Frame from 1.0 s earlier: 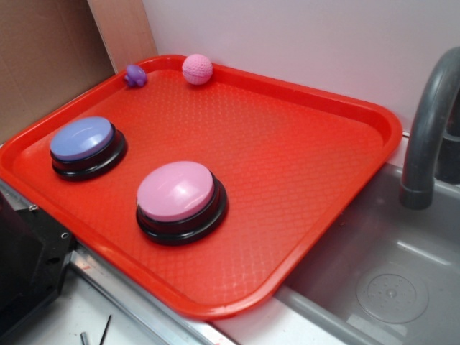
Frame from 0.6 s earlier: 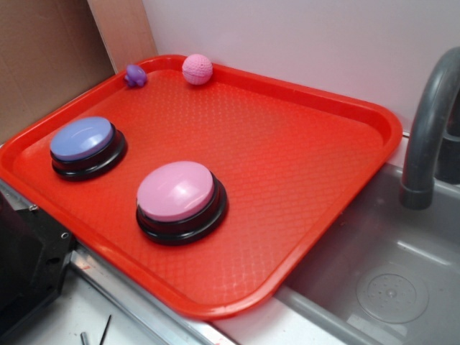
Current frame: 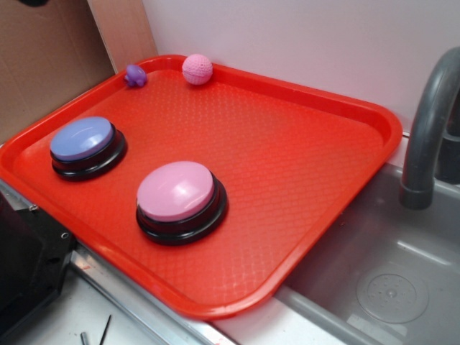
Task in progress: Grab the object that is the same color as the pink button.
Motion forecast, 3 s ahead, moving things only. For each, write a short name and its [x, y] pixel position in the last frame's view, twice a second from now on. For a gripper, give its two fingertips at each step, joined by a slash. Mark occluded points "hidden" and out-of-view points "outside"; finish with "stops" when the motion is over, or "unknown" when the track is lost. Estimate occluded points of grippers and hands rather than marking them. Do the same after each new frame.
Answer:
pink dimpled ball: [197, 69] [197, 69] [197, 69] [196, 69] [193, 68] [190, 71] [179, 67]
robot's right gripper: outside outside/[108, 18] [117, 24]/[151, 44] [166, 49]/[201, 65] [193, 71]/[224, 86] [194, 75]/[216, 86] [182, 71]/[201, 79]

